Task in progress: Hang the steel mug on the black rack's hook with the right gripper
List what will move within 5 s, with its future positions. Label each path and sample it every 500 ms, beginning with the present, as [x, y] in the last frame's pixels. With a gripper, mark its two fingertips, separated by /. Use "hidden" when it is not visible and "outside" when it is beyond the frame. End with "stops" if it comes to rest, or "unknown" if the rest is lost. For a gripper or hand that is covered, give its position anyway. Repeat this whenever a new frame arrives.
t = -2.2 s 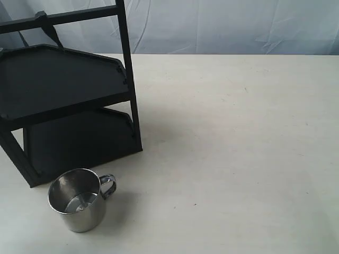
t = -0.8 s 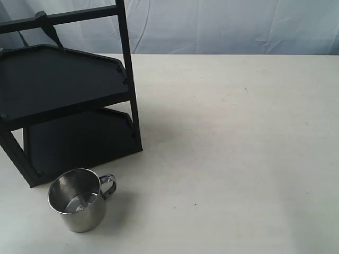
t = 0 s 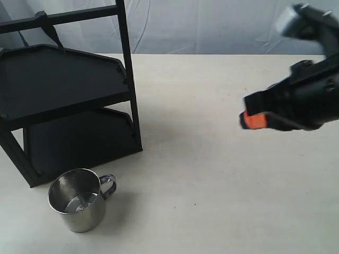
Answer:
robot's right gripper: [243, 121]/[243, 121] [145, 174]/[145, 174] [120, 184]/[120, 184] [115, 187]/[115, 187] [112, 178]/[112, 178] [101, 185]/[124, 172] [48, 215]/[75, 183] [56, 220]/[72, 185] [53, 236]/[67, 201] [63, 230]/[69, 214] [77, 224]/[78, 221]

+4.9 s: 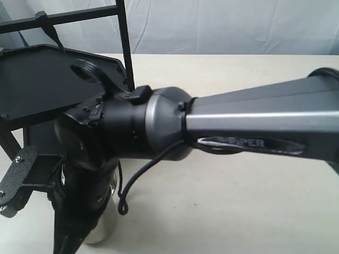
steel mug: [88, 208] [50, 167] [36, 143] [14, 97] [2, 59] [5, 34] [19, 43] [29, 48] [40, 53] [57, 77] [60, 87]
black rack: [66, 96] [66, 96] [66, 96] [66, 96] [66, 96] [66, 96] [66, 96] [67, 94] [69, 92] stops
robot's right gripper: [73, 228]/[74, 225] [40, 188]/[41, 184] [32, 174]/[33, 167] [24, 211]/[22, 202] outside [7, 48]/[8, 43] [28, 55]/[28, 52] [34, 74]/[35, 71] [55, 63]/[56, 61] [71, 88]/[71, 85] [72, 100]/[72, 97]

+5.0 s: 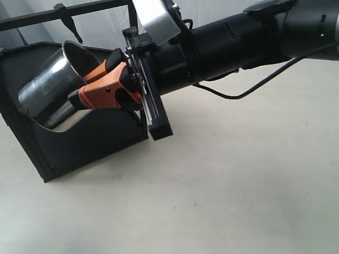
steel mug: [60, 87] [42, 87] [35, 32] [39, 5] [53, 3] [43, 11] [40, 29] [50, 50] [55, 61] [55, 58] [59, 53]
robot's right gripper: [72, 100]/[72, 97] [59, 110]/[58, 106] [41, 63]/[40, 58] outside outside [58, 11]/[59, 8] [59, 38]/[60, 36] [70, 71]/[70, 69] [77, 90]/[76, 86] [77, 80]/[77, 76] [78, 74]/[78, 71]

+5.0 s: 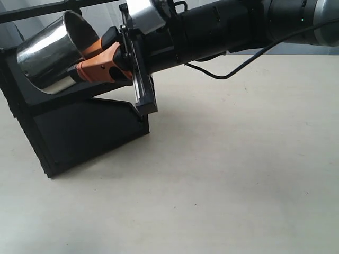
steel mug: [59, 52] [60, 59] [75, 72] [81, 73] [99, 71] stops
robot's right gripper: [78, 74]/[78, 71] [81, 86]/[81, 82] [96, 109]/[95, 92] [97, 110]/[96, 92] [100, 116]/[99, 89] [106, 112]/[105, 85] [114, 102]/[113, 74] [149, 40]/[149, 40] [237, 14]/[237, 14] outside outside

